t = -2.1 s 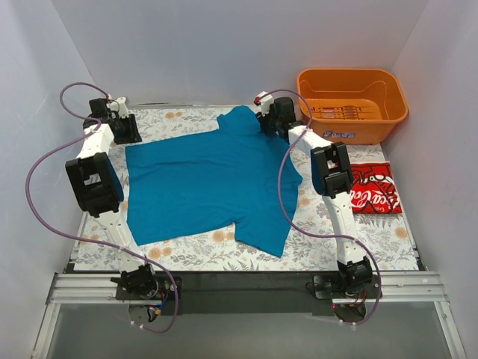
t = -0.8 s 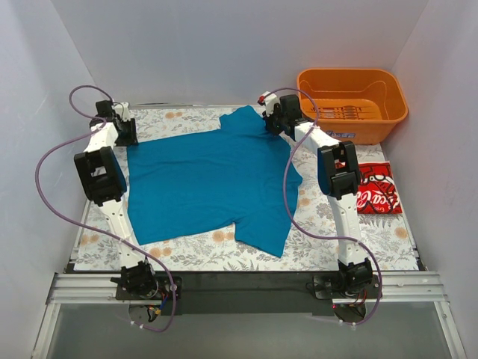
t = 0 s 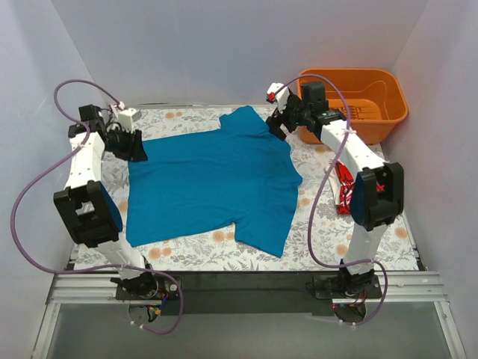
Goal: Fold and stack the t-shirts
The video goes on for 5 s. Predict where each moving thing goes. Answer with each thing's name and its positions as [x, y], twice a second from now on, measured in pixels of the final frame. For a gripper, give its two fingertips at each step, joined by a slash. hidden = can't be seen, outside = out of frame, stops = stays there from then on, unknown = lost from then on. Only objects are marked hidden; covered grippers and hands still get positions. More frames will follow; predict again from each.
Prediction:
robot's left gripper: [141, 157]/[148, 159] [151, 223]/[156, 226] [148, 232]/[154, 237] [147, 232]/[154, 237] [145, 227]/[153, 233] [143, 229]/[147, 235] [137, 237]/[140, 244] [138, 243]/[139, 247] [140, 240]/[140, 241] [137, 230]/[137, 231] [136, 214]/[137, 215]
robot's right gripper: [269, 132]/[280, 113] [280, 207]/[281, 198] [287, 229]/[286, 217] [287, 229]/[286, 216] [283, 227]/[282, 215] [282, 223]/[282, 223] [282, 223]/[282, 223] [282, 223]/[282, 223] [283, 219]/[283, 219] [284, 204]/[284, 204] [281, 185]/[281, 185]

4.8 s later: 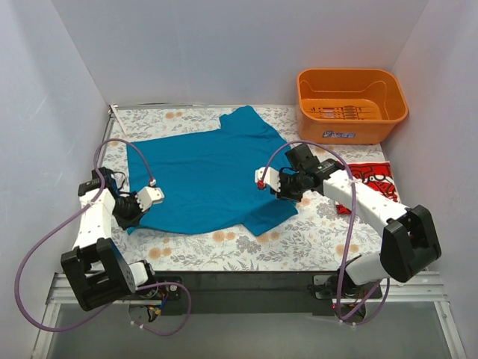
teal t-shirt: [216, 177] [215, 169] [215, 165] [215, 162] [215, 162] [215, 162] [215, 162] [215, 162] [215, 162] [216, 163] [218, 171]
robot's left gripper: [137, 224]/[138, 225] [136, 208]/[136, 209] [134, 187]/[135, 188] [140, 177]/[140, 178] [138, 179]/[138, 179] [138, 177]/[141, 180] [127, 194]/[139, 196] [126, 206]/[139, 205] [128, 206]/[139, 204] [131, 206]/[133, 206] [130, 221]/[131, 221]
robot's right gripper: [281, 197]/[281, 197] [280, 173]/[280, 173] [277, 162]/[277, 162] [274, 159]/[274, 159] [272, 155]/[272, 155] [273, 155]/[273, 144] [292, 172]/[297, 164] [288, 179]/[294, 172] [293, 186]/[295, 184] [297, 186]/[297, 186] [302, 203]/[302, 203]

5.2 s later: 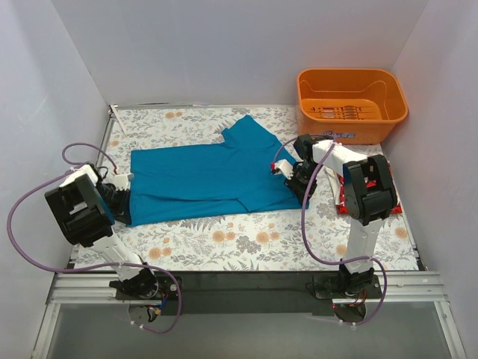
robot's left gripper: [129, 223]/[131, 223] [155, 175]/[162, 179] [236, 205]/[240, 211] [246, 205]/[251, 211] [249, 204]/[254, 210] [249, 205]/[254, 210] [247, 208]/[254, 211] [246, 213]/[253, 215] [249, 209]/[253, 210] [251, 209]/[252, 209] [246, 198]/[249, 200]
robot's right gripper: [302, 205]/[303, 204] [290, 183]/[296, 175] [291, 190]/[296, 186] [292, 195]/[294, 194] [290, 198]/[292, 197] [289, 197]/[289, 197] [289, 196]/[289, 196] [288, 196]/[288, 196] [288, 195]/[288, 195] [288, 194]/[288, 194] [286, 187]/[286, 187]

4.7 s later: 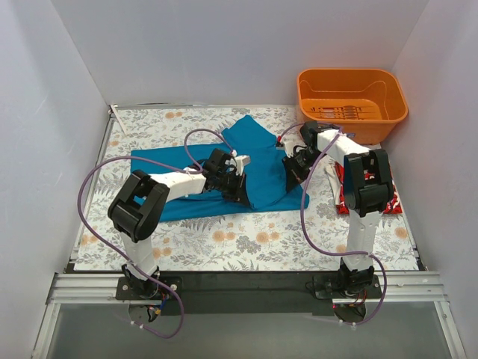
robot's left gripper: [249, 205]/[250, 205] [244, 197]/[248, 204] [250, 204]/[250, 212] [252, 204]/[251, 212] [252, 207]/[251, 213] [254, 198]/[253, 199] [244, 166]/[244, 168] [239, 161]/[239, 163] [189, 143]/[195, 146] [145, 204]/[152, 204] [139, 224]/[145, 225]
robot's right gripper: [287, 191]/[287, 191] [286, 187]/[286, 187] [285, 187]/[285, 187] [285, 188]/[285, 188] [285, 188]/[285, 188] [284, 183]/[284, 183] [277, 169]/[277, 169] [274, 163]/[276, 162] [283, 174]/[288, 170] [295, 198]/[297, 194] [303, 204]/[304, 200]

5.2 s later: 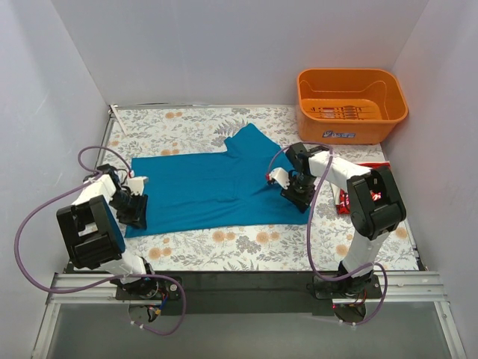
robot's left gripper: [139, 227]/[146, 227] [129, 165]/[139, 164] [129, 158]/[139, 156] [130, 162]/[142, 159] [127, 160]/[139, 158] [128, 158]/[136, 158] [132, 158]/[138, 158] [137, 158]/[138, 158] [135, 151]/[136, 151] [130, 150]/[131, 150] [125, 158]/[126, 159]
robot's right gripper: [302, 211]/[304, 207] [272, 130]/[277, 125] [266, 141]/[272, 135] [264, 141]/[269, 137] [263, 139]/[263, 139] [264, 139]/[264, 139] [264, 139]/[264, 139] [265, 138]/[265, 138] [270, 131]/[270, 131] [273, 137]/[273, 137] [277, 145]/[277, 145]

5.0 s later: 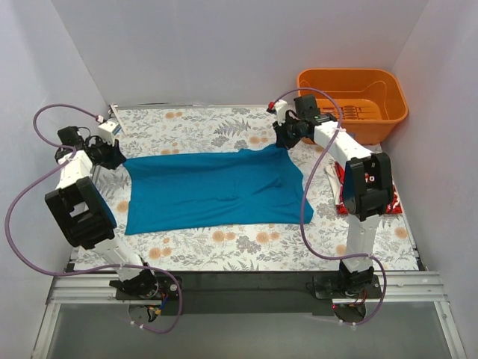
teal t-shirt: [218, 189] [218, 193] [218, 199] stops
robot's left gripper: [125, 158]/[126, 159] [122, 167]/[123, 167] [125, 172]/[125, 173] [128, 181]/[129, 182] [129, 192]/[130, 192] [125, 171]/[132, 176] [217, 156]/[222, 160] [234, 165]/[240, 167] [240, 166]/[247, 168] [247, 167]/[250, 168] [249, 168]/[250, 168]
robot's right gripper: [277, 145]/[277, 145] [281, 151]/[281, 151] [284, 166]/[284, 166] [283, 177]/[283, 177] [282, 188]/[282, 188] [281, 194]/[284, 191] [286, 177]/[289, 175] [286, 179]/[289, 178] [285, 178]/[290, 177] [286, 178]/[291, 177] [285, 174]/[285, 174]

